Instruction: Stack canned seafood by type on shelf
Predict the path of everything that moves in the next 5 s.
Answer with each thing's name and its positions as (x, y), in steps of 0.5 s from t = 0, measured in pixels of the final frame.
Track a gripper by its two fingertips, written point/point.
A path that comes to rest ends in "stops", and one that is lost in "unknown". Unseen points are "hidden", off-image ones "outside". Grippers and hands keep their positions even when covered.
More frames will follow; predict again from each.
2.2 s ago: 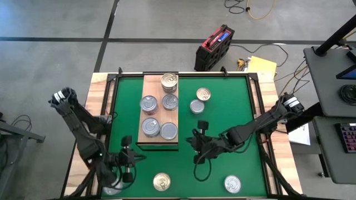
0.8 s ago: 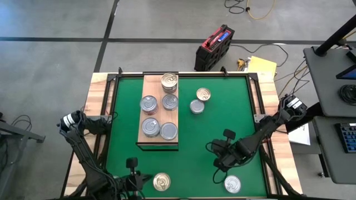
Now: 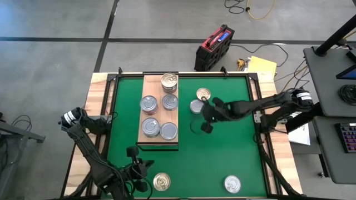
short silver can with pale label: (197, 107) (197, 107) (197, 110) (198, 120) (205, 136) (209, 147) stops
robot's left gripper: (154, 161)/(154, 161) (153, 156)/(153, 156) (153, 155)/(153, 155) (153, 154)/(153, 154) (155, 160)/(155, 160) (167, 173)/(167, 173) (179, 171)/(179, 171) (196, 173)/(196, 173) (200, 166)/(200, 166) (197, 166)/(197, 166) (187, 178)/(187, 178)
robot's right gripper: (202, 116)/(203, 115) (201, 103)/(201, 103) (199, 109)/(199, 109) (200, 122)/(200, 122) (207, 145)/(207, 145) (214, 147)/(214, 147) (214, 146)/(214, 146) (216, 147)/(216, 147) (219, 150)/(219, 150) stops

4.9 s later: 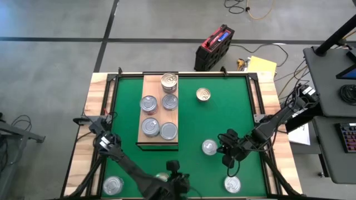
robot's left gripper: (189, 175)/(189, 175) (187, 183)/(187, 183) (191, 184)/(191, 184) (192, 183)/(192, 183) (192, 182)/(192, 182) (189, 178)/(189, 178) (188, 176)/(188, 176) stops
robot's right gripper: (217, 151)/(217, 151) (217, 147)/(217, 147) (218, 142)/(218, 142) (216, 143)/(216, 142) (216, 146)/(216, 146) (216, 146)/(216, 146) (212, 150)/(212, 150) (213, 152)/(213, 152) (215, 151)/(215, 151) (216, 146)/(216, 146) (217, 147)/(217, 147)

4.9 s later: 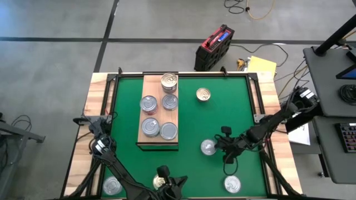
short silver can with pale label: (209, 147) (210, 147) (216, 146) (215, 144) (215, 145) (215, 145) (215, 145) (215, 145) hidden hidden hidden
robot's left gripper: (187, 176)/(187, 176) (187, 176)/(187, 176) (187, 176)/(187, 176) (187, 176)/(187, 176) (187, 176)/(187, 176) (169, 166)/(169, 166) (173, 180)/(173, 180) (159, 179)/(159, 179) (155, 185)/(155, 185) stops
robot's right gripper: (216, 147)/(216, 147) (218, 147)/(218, 147) (219, 148)/(219, 148) (223, 146)/(223, 146) (231, 143)/(231, 142) (225, 145)/(225, 144) (228, 144)/(233, 138) (217, 148)/(226, 142) (211, 148)/(220, 142) (212, 147)/(220, 142) (214, 146)/(217, 143)

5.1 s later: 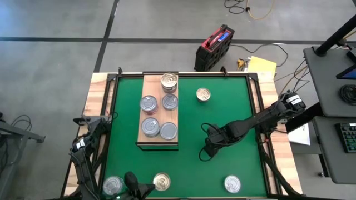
short silver can with pale label: hidden (205, 143) (199, 140) (190, 135) (182, 131) (177, 132) (174, 131) (172, 131) stops
robot's left gripper: (155, 186)/(155, 186) (156, 185)/(156, 185) (156, 185)/(156, 185) (156, 183)/(156, 183) (159, 179)/(159, 179) stops
robot's right gripper: (214, 146)/(217, 143) (209, 149)/(209, 144) (206, 138)/(205, 135) (196, 138)/(194, 135) (186, 135)/(184, 131) (182, 134)/(180, 131) (179, 134)/(177, 131) (177, 133)/(174, 130) stops

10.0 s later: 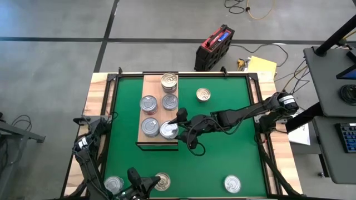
robot's left gripper: (160, 177)/(160, 177) (160, 177)/(160, 177) (160, 177)/(160, 177) (160, 177)/(160, 177) (160, 177)/(160, 177) (171, 181)/(171, 181) (174, 187)/(174, 187) (172, 191)/(172, 191) (178, 180)/(178, 180) (176, 175)/(176, 175) (178, 173)/(178, 173)
robot's right gripper: (174, 137)/(169, 124) (176, 137)/(169, 125) (176, 137)/(169, 126) (177, 136)/(170, 125) (190, 133)/(187, 118) (215, 142)/(217, 128) (219, 165)/(218, 149) (218, 164)/(217, 149) (214, 160)/(215, 145) (218, 170)/(218, 155) (229, 187)/(225, 173)

